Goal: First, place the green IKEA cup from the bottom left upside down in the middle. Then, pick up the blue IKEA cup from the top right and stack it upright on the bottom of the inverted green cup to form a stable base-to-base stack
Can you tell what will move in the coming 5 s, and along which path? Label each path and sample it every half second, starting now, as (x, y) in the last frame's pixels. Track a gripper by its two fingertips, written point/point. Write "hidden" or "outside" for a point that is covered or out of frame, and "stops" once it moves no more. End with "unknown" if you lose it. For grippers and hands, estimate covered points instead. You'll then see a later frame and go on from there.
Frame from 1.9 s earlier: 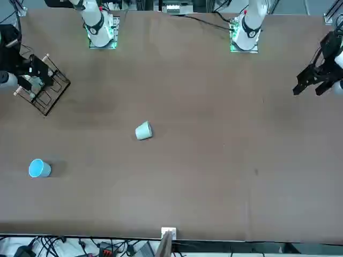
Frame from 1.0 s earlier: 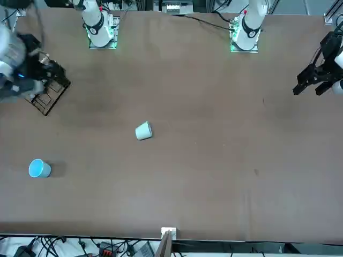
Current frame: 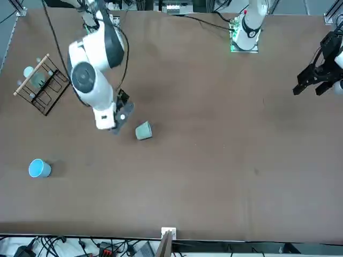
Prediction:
pale green cup: (144, 131) (144, 131) (144, 131) (144, 131) (144, 131) (144, 131) (144, 131) (144, 131) (143, 132) (134, 136) (118, 137)
left gripper: (123, 112)/(125, 96) (130, 126)/(129, 107) (137, 140)/(132, 118) (140, 141)/(135, 119) (143, 141)/(138, 120) (144, 140)/(139, 121) (144, 139)/(140, 122) (144, 138)/(140, 124) (142, 139)/(139, 126) (133, 143)/(131, 130) (115, 141)/(112, 129)

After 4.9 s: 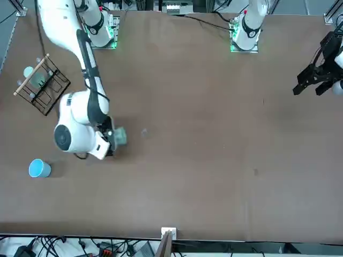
pale green cup: (118, 137) hidden hidden hidden (91, 114) (94, 119) stops
left gripper: (117, 143)/(115, 130) (109, 132)/(103, 124) (102, 120)/(90, 119) (98, 114)/(86, 116) (98, 113)/(85, 116) (99, 120)/(87, 121) (93, 129)/(82, 121) (86, 139)/(77, 122) (67, 152)/(65, 131) (35, 169)/(46, 149) (38, 173)/(47, 154)

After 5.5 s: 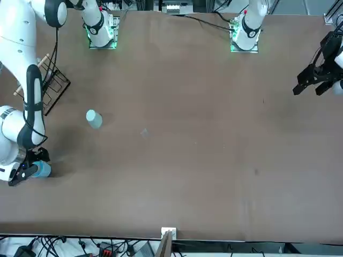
blue cup: (40, 168) (40, 169) (39, 169) (42, 155) (49, 141) (61, 130) (72, 120) (81, 116) (86, 112) stops
left gripper: (40, 176)/(49, 159) (41, 175)/(47, 162) (40, 176)/(47, 163) (41, 161)/(48, 147) (47, 147)/(55, 134) (57, 135)/(67, 123) (68, 125)/(80, 115) (77, 120)/(89, 111) (81, 116)/(94, 108) stops

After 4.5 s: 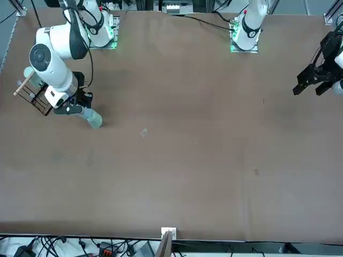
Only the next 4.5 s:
left gripper: (78, 116)/(91, 107) (79, 116)/(92, 107) (80, 116)/(92, 108) (80, 117)/(93, 109) (81, 117)/(93, 109) (79, 118)/(96, 109) (79, 118)/(100, 107) (73, 116)/(94, 106) (65, 112)/(87, 105) (57, 109)/(79, 104)

